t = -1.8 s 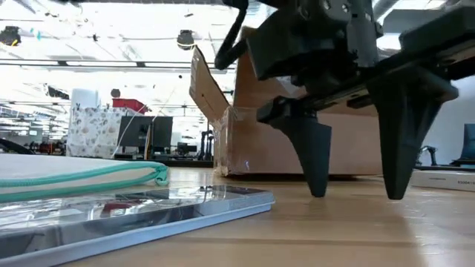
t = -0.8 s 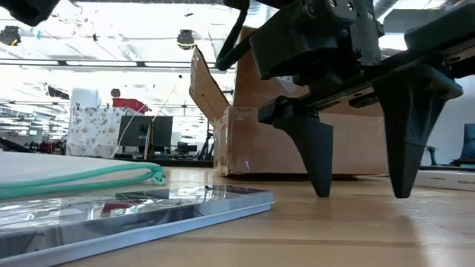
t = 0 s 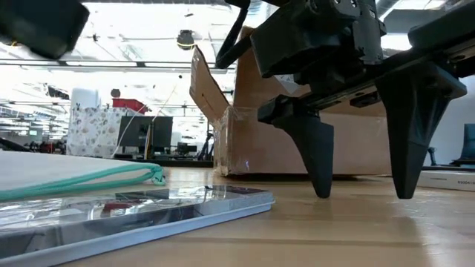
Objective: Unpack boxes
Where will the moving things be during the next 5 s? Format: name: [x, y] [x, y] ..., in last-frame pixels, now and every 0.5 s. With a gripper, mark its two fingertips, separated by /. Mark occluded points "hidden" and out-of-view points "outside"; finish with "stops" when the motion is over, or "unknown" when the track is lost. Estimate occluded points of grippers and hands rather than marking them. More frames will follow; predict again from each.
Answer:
robot's right gripper: [396, 200]/[323, 198] [396, 199]/[322, 198] [395, 199]/[322, 198] [394, 199]/[321, 198] [390, 199]/[319, 197] [390, 199]/[319, 197] [390, 199]/[319, 197] [388, 198]/[318, 197] [385, 198]/[315, 196] [379, 198]/[312, 196] [389, 171]/[318, 176]

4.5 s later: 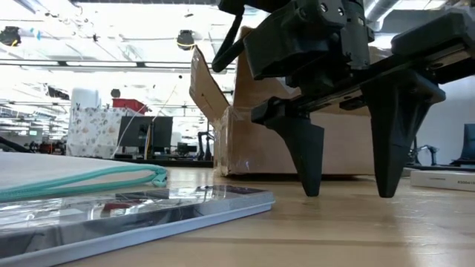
white mesh pouch with teal zipper: [67, 174] [67, 168] [64, 155] [63, 150] stops
flat case with glossy clear lid: [115, 219] [115, 219] [115, 219] [108, 217] [106, 217] [113, 218] stops
robot's right gripper: [379, 198]/[312, 196] [389, 171]/[318, 176] [244, 91]/[181, 111] [163, 206]/[131, 188] [143, 189]/[124, 177] [124, 162]/[121, 166] [101, 130]/[130, 160] [119, 127]/[116, 151] [93, 104]/[96, 136] [145, 131]/[117, 160] [136, 125]/[113, 151]

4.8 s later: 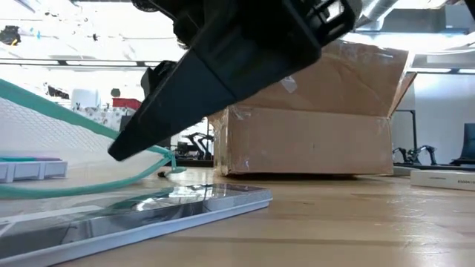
white mesh pouch with teal zipper: [63, 148] [63, 148] [63, 148] [64, 148] [65, 148] [65, 144] [64, 136] [62, 132] [60, 130] stops
flat case with glossy clear lid: [113, 218] [113, 218] [113, 218] [116, 219] [131, 203] [129, 153] [104, 128] [114, 159] [120, 184] [108, 182] [98, 180]
robot's right gripper: [139, 127]/[114, 152] [123, 113]/[109, 148] [156, 177]/[108, 161] [197, 250]/[133, 207] [183, 246]/[162, 228] [187, 159]/[176, 165] [86, 136]/[101, 148] [16, 123]/[56, 138] [175, 130]/[174, 150] [162, 190]/[175, 188] [89, 154]/[119, 158]

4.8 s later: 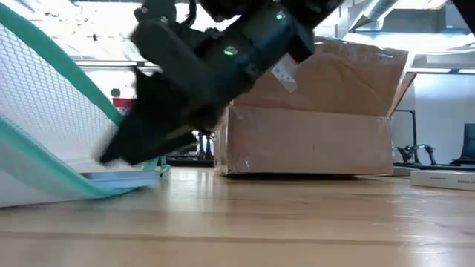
white mesh pouch with teal zipper: [61, 128] [61, 128] [61, 128] [61, 128] [61, 127] [62, 127] [63, 126] [65, 126] [69, 125] stops
flat case with glossy clear lid: [100, 180] [96, 180] [92, 179] [89, 179] [90, 180] [95, 180] [101, 180] [107, 181] [113, 181] [117, 182] [117, 182]
open brown cardboard box: [304, 115] [304, 115] [304, 115] [306, 114] [309, 112] [311, 112] stops
flat white box with printed number: [447, 180] [447, 180] [447, 180] [447, 180] [447, 180] [447, 180] [447, 180] [448, 182] [453, 185] stops
robot's right gripper: [109, 164]/[135, 165] [132, 129]/[150, 135] [145, 193]/[162, 182] [105, 156]/[131, 155] [233, 44]/[220, 62] [417, 10]/[380, 33] outside/[471, 131] [463, 171]/[459, 169] [453, 193]/[453, 197] outside outside

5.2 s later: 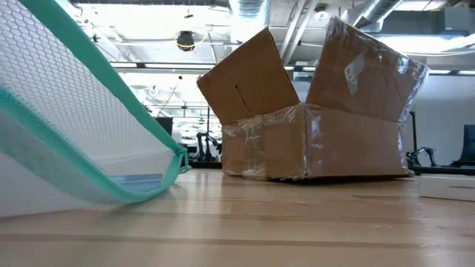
white mesh pouch with teal zipper: [71, 124] [73, 121] [74, 117] [80, 119] stops
flat case with glossy clear lid: [117, 182] hidden hidden [152, 180] stops
flat white box with printed number: [452, 188] [447, 187] [442, 186] [442, 186] [442, 186] [442, 186] [441, 186] [436, 187] stops
soft white packet: hidden hidden [165, 138] [100, 90] hidden hidden hidden hidden hidden hidden hidden
robot's right gripper: outside outside [179, 156]/[179, 157] [52, 50]/[65, 65] [246, 49]/[228, 88] [468, 89]/[418, 102] outside/[454, 171] [468, 183]/[464, 179] [466, 166]/outside [434, 154]/[453, 167] [427, 155]/[459, 169]

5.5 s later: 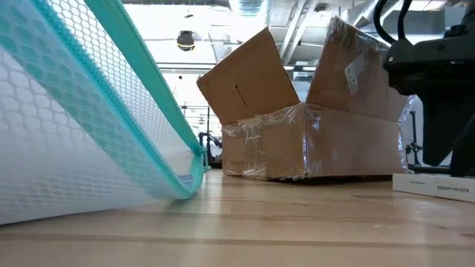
white mesh pouch with teal zipper: [82, 117] [83, 117] [83, 117] [83, 117] [88, 115] [106, 114] [133, 117] [142, 117] [130, 115] [125, 115] [125, 115]
flat white box with printed number: [438, 186] [444, 187] [444, 187] [433, 191] [425, 194] [423, 197] [424, 200] stops
robot's right gripper: [431, 171]/[460, 181] [461, 149]/outside [455, 157]/outside [438, 189]/[473, 207] [416, 172]/[449, 196] [407, 175]/[429, 194] [435, 170]/[447, 195] [446, 122]/[454, 137] [424, 113]/[427, 132] [424, 105]/[426, 129] [413, 152]/[447, 173]

